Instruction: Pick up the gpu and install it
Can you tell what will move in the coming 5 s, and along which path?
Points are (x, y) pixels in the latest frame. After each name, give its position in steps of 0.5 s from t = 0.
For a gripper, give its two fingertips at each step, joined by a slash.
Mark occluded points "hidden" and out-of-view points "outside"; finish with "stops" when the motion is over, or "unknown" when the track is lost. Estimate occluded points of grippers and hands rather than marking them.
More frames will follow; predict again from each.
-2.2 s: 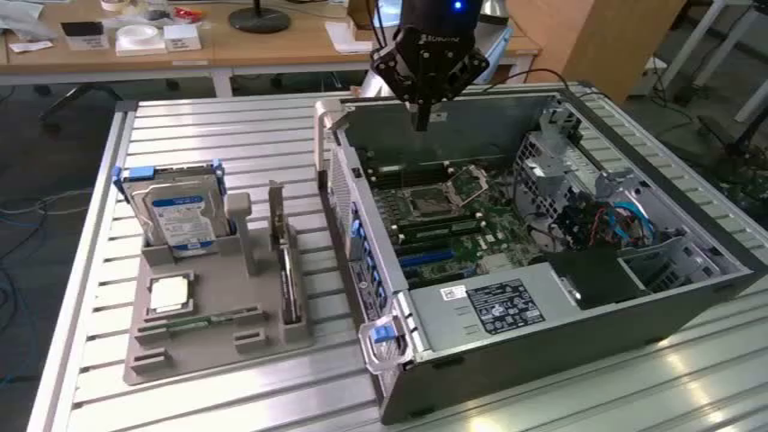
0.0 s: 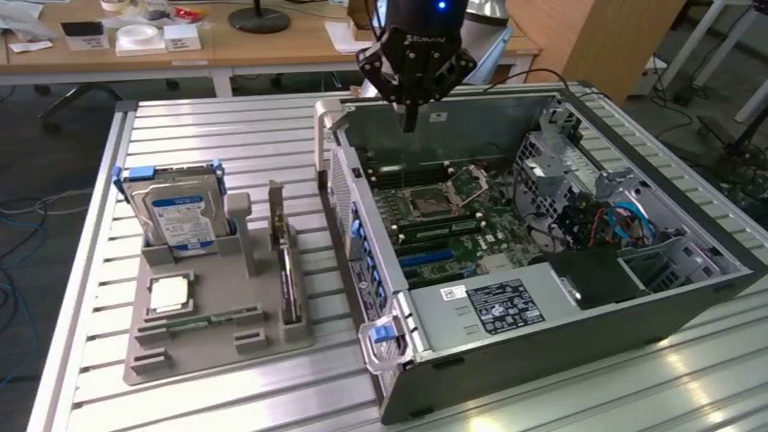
gripper: (406, 127)/(406, 127) (399, 128)/(398, 128) (391, 129)/(391, 129) (384, 129)/(383, 129) (377, 130)/(376, 130) (369, 130)/(369, 130) (363, 131)/(362, 131) (356, 131)/(355, 131) (348, 132)/(348, 132) (340, 132)/(340, 132) (333, 133)/(333, 133)

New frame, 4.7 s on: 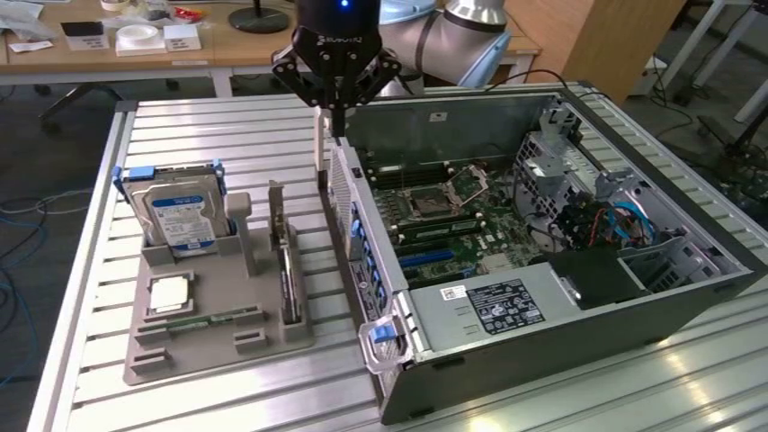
gripper: (337, 133)/(336, 133) (332, 133)/(331, 133) (329, 133)/(329, 133) (326, 133)/(326, 133) (323, 134)/(323, 134) (320, 134)/(319, 134) (315, 134)/(315, 134) (311, 135)/(310, 135) (306, 135)/(306, 135) (302, 135)/(301, 135) (297, 136)/(297, 136)

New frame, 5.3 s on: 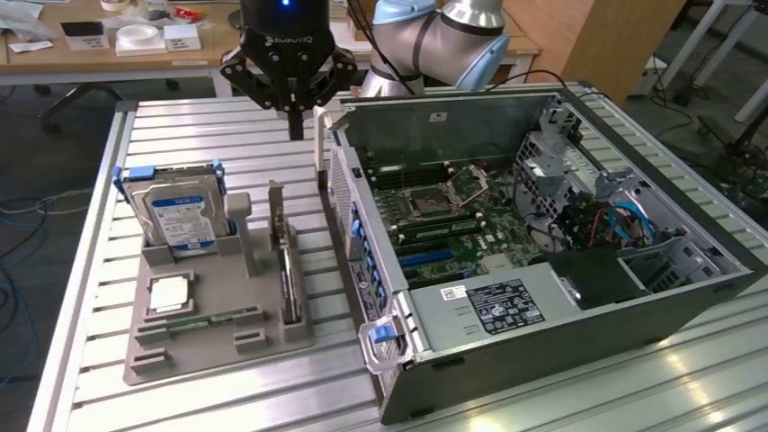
gripper: (296, 136)/(296, 136) (294, 136)/(294, 136) (287, 137)/(286, 137) (281, 137)/(280, 137) stops

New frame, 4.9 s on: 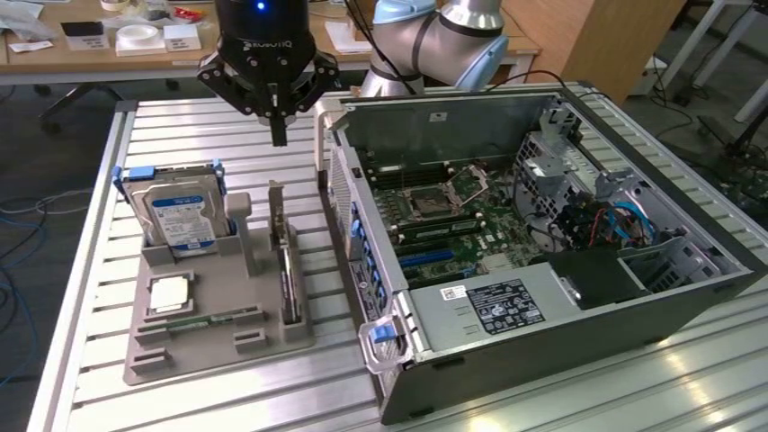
gripper: (280, 142)/(280, 142) (280, 143)/(280, 143) (281, 147)/(281, 147) (280, 152)/(280, 152) (279, 160)/(279, 160) (280, 165)/(279, 165) (280, 171)/(280, 171) (277, 174)/(277, 174) (274, 175)/(274, 175) (270, 176)/(270, 176) (266, 177)/(266, 177)

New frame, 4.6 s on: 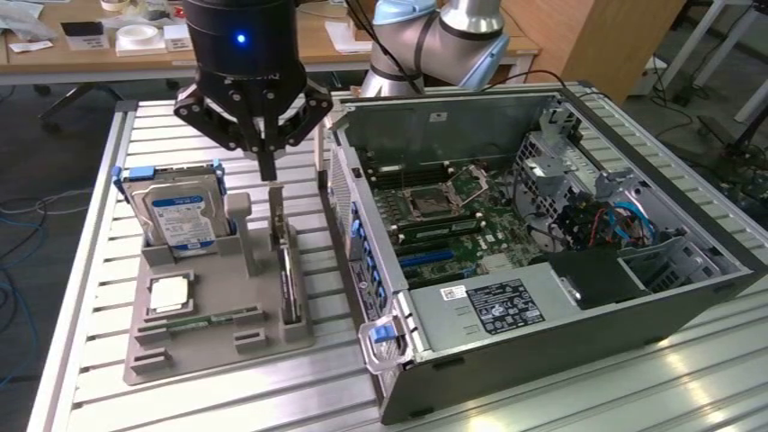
gripper: (270, 176)/(269, 176) (266, 177)/(266, 177) (267, 181)/(266, 181) (267, 180)/(266, 181) (267, 180)/(266, 180) (268, 180)/(265, 181) (280, 179)/(253, 181) (283, 179)/(249, 181) (283, 179)/(249, 182) (283, 183)/(250, 186) (283, 185)/(251, 188)

